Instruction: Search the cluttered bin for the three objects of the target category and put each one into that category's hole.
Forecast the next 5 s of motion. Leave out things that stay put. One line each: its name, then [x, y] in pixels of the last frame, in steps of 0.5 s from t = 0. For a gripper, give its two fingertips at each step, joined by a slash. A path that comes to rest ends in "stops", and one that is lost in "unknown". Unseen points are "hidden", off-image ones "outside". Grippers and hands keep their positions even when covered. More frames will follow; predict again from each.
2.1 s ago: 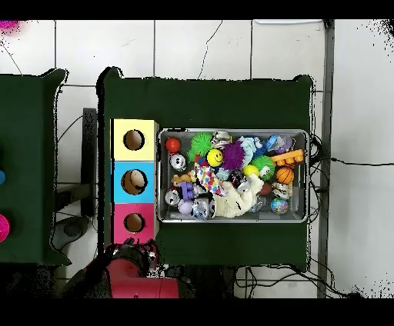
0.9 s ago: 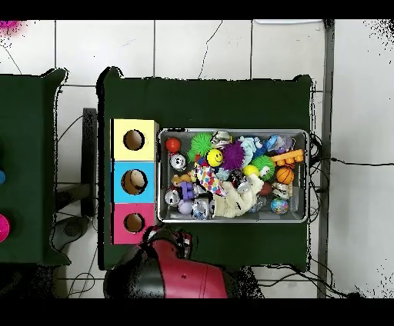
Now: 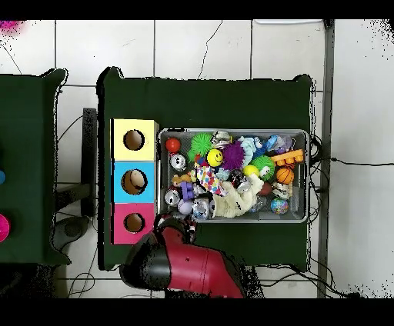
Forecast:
gripper: [178, 212]/[192, 214] [180, 214]/[193, 216] [182, 215]/[194, 217] [184, 216]/[195, 218] [184, 215]/[195, 217] [183, 211]/[194, 212] [184, 206]/[195, 207] [184, 203]/[195, 204] [185, 198]/[196, 200] [189, 186]/[201, 188] [188, 171]/[200, 173]

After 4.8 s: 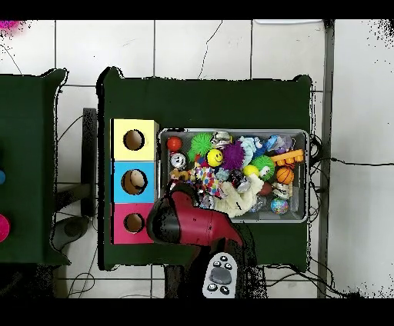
gripper: [189, 177]/[202, 180] [183, 164]/[196, 166] [178, 165]/[190, 167] [177, 175]/[188, 177] [176, 175]/[187, 176] [177, 174]/[188, 176] [177, 173]/[188, 175] [180, 168]/[191, 171] [188, 167]/[198, 174] [193, 174]/[201, 182] [194, 175]/[201, 183]

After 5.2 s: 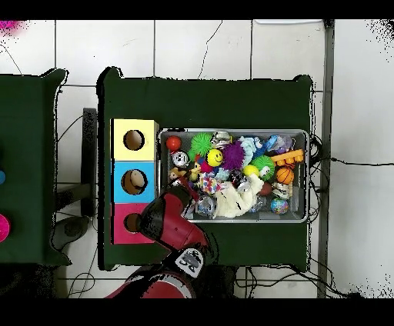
gripper: [194, 174]/[201, 183] [194, 173]/[201, 183] [191, 173]/[198, 182] [192, 173]/[198, 182] [193, 170]/[200, 179] [194, 170]/[201, 179] [194, 170]/[201, 179] [192, 168]/[198, 178] [186, 170]/[191, 180] [184, 168]/[190, 178] [183, 167]/[188, 177]

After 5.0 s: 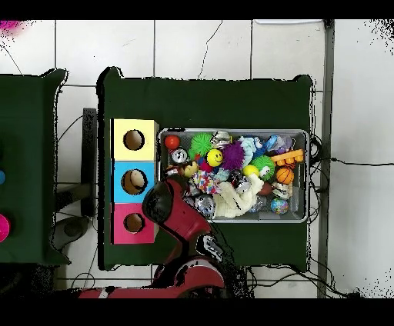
yellow and brown plush toy: [185, 169] [185, 168] [185, 168] [185, 168] [182, 172] [177, 179] [176, 182] [166, 195] [155, 202] [152, 202] [151, 204]
gripper: [183, 167]/[188, 177] [182, 166]/[187, 175] [184, 171]/[184, 171] [182, 170]/[182, 170] [174, 180]/[174, 180] [172, 180]/[172, 180] [169, 184]/[169, 185] [155, 198]/[155, 198] [146, 204]/[146, 204] [138, 208]/[138, 208] [142, 210]/[142, 210]

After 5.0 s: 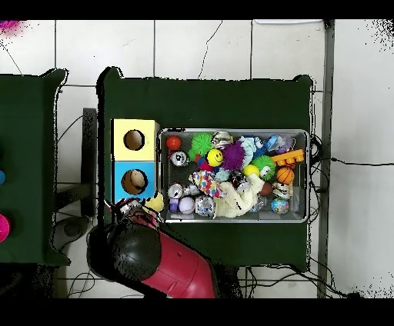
yellow and brown plush toy: [151, 204] [150, 208] [140, 212] [136, 218] [139, 223] [138, 227] [133, 233] [124, 240] [126, 238] [134, 229] [137, 225]
gripper: [141, 209]/[141, 209] [144, 211]/[144, 211] [132, 216]/[132, 216] [127, 223]/[127, 223] [133, 227]/[133, 227] [132, 230]/[132, 230] [123, 239]/[123, 239] [114, 242]/[114, 242] [116, 239]/[116, 239] [125, 231]/[125, 231] [127, 227]/[127, 227]

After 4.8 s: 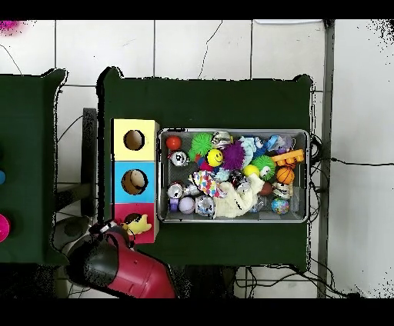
gripper: [126, 227]/[126, 227] [127, 227]/[127, 227] [127, 227]/[127, 227] [127, 226]/[127, 226] [134, 222]/[134, 222] [134, 222]/[134, 222] [131, 224]/[131, 224] [127, 220]/[135, 230] stops

